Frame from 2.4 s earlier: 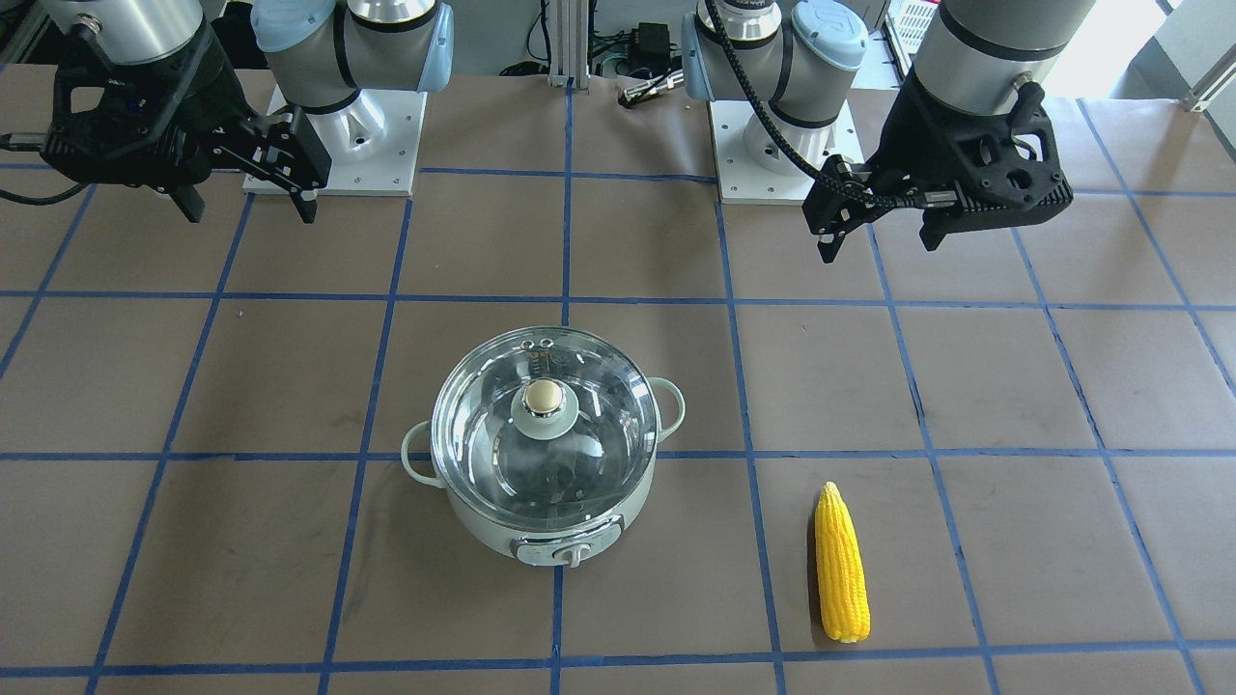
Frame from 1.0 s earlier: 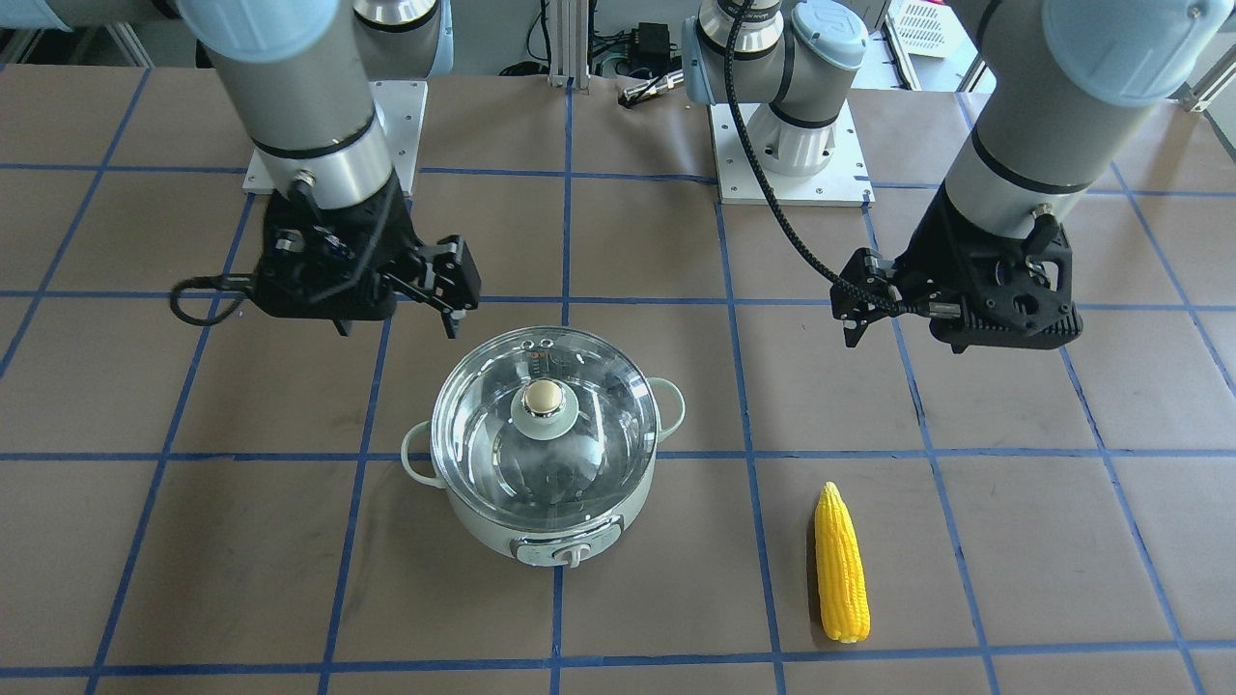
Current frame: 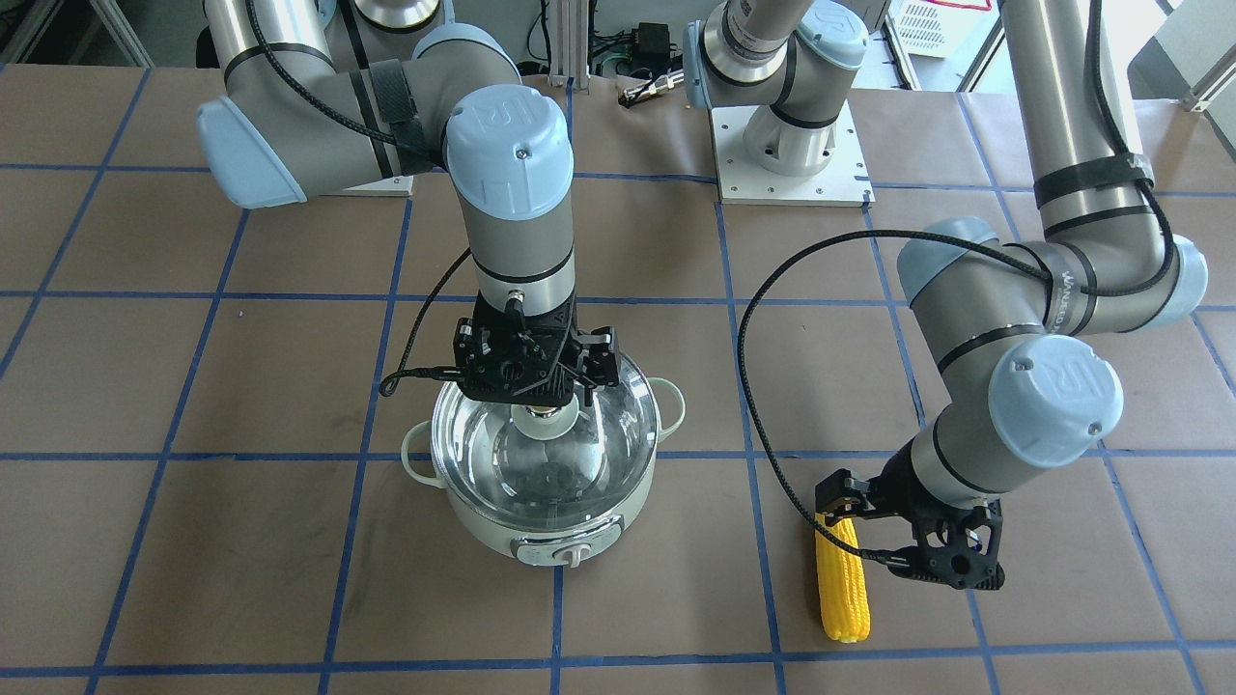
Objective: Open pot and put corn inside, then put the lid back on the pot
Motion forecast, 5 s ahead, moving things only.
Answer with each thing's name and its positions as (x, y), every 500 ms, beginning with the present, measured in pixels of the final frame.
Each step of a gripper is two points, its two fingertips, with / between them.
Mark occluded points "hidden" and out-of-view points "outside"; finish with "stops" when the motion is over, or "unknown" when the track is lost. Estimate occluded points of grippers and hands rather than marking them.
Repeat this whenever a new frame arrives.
glass pot lid with knob: (545, 423) (545, 423) (545, 423) (534, 419) (521, 415) (497, 403) (427, 356) (356, 310) (303, 275) (294, 272) (285, 268)
yellow corn cob: (840, 564) (840, 564) (840, 564) (844, 534) (849, 497) (835, 463) (733, 441) (630, 419) (555, 408) (552, 425) (549, 442)
robot's left gripper: (912, 528)/(832, 517) (879, 562)/(806, 551) (868, 573)/(800, 563) (852, 566)/(818, 563) (869, 519)/(834, 520) (847, 464)/(819, 466) (718, 404)/(687, 404) (615, 371)/(585, 368) (560, 413)/(531, 408) (550, 438)/(522, 432) (556, 439)/(520, 432)
robot's right gripper: (584, 405)/(499, 397) (574, 410)/(510, 405) (568, 414)/(513, 408) (563, 415)/(515, 410) (562, 413)/(517, 408) (505, 374)/(455, 370) (368, 273)/(312, 269) (355, 250)/(298, 247) (313, 242)/(254, 241) (302, 236)/(243, 235) (300, 234)/(242, 235)

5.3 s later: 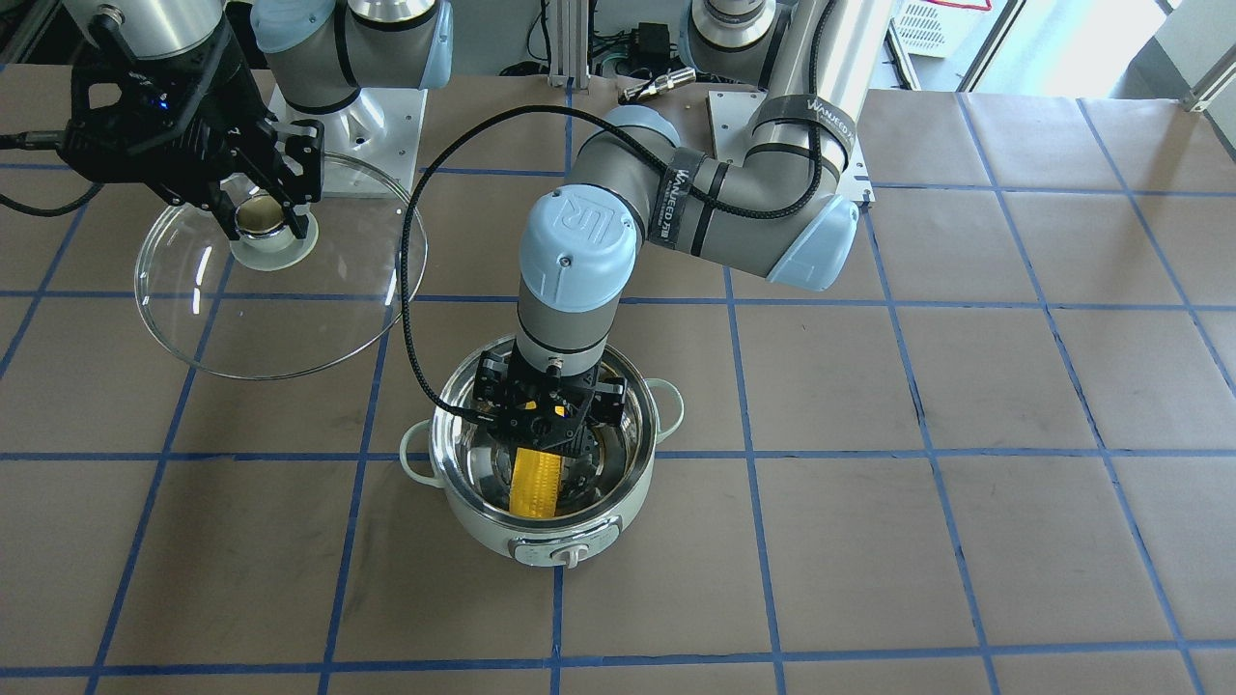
glass pot lid with knob: (280, 266) (285, 264) (298, 268) (338, 289) (431, 339) (481, 371) (527, 401) (548, 418) stops
robot's left gripper: (582, 430)/(509, 417) (655, 409)/(570, 400) (793, 385)/(702, 385) (884, 347)/(789, 349) (904, 340)/(806, 343) (904, 333)/(806, 337) (904, 331)/(805, 334) (900, 330)/(803, 332) (894, 328)/(797, 330) (897, 323)/(799, 324) (893, 319)/(795, 319)
robot's right gripper: (299, 233)/(241, 234) (305, 231)/(247, 231) (307, 231)/(249, 232) (353, 255)/(295, 256) (449, 308)/(394, 308) (552, 376)/(502, 375) (578, 395)/(531, 393) (570, 398)/(524, 397) (566, 397)/(521, 397) (569, 404)/(524, 404) (565, 409)/(520, 409)

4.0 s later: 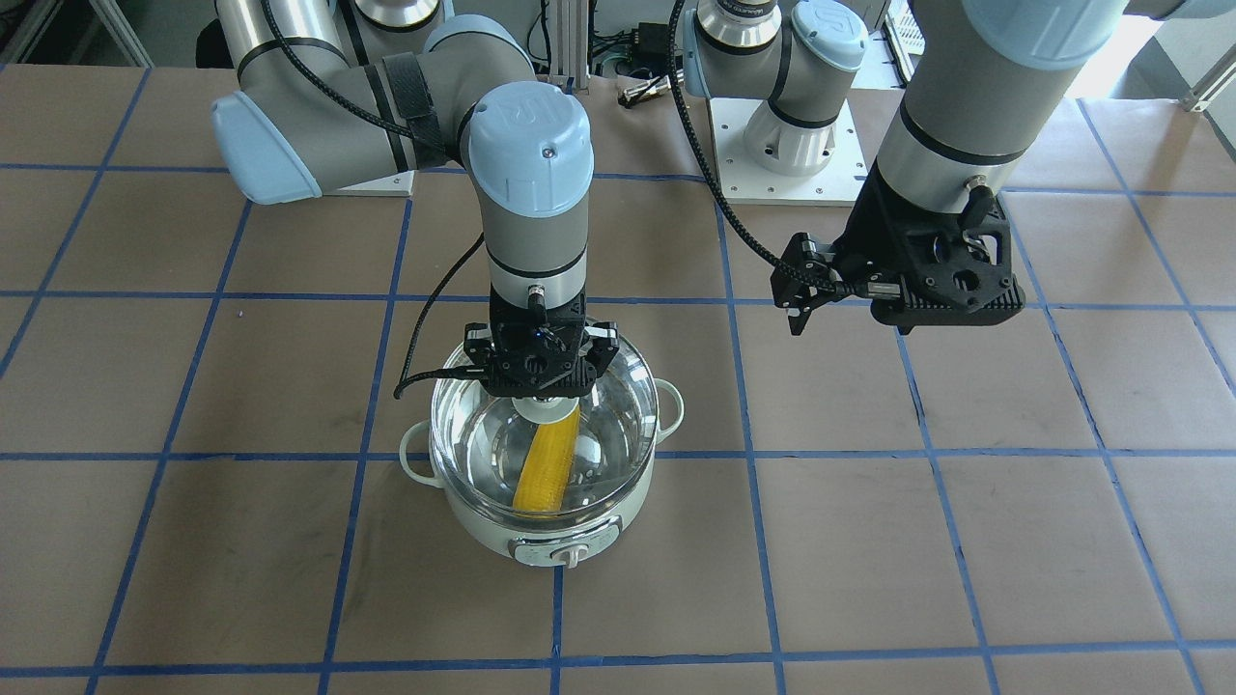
robot's left gripper: (894, 328)/(797, 330) (897, 323)/(799, 325) (893, 319)/(795, 319) (889, 325)/(791, 325) (886, 322)/(790, 323) (886, 318)/(790, 319) (884, 317)/(789, 317) (882, 316)/(787, 316) (882, 313)/(787, 313) (881, 310)/(786, 311) (878, 303)/(782, 302)
robot's right gripper: (566, 397)/(521, 397) (569, 404)/(524, 403) (565, 408)/(520, 409) (563, 410)/(518, 411) (566, 414)/(520, 415) (566, 414)/(520, 414) (565, 412)/(519, 412) (565, 410)/(520, 411) (581, 405)/(499, 406) (535, 354)/(441, 353) (381, 235)/(277, 226)

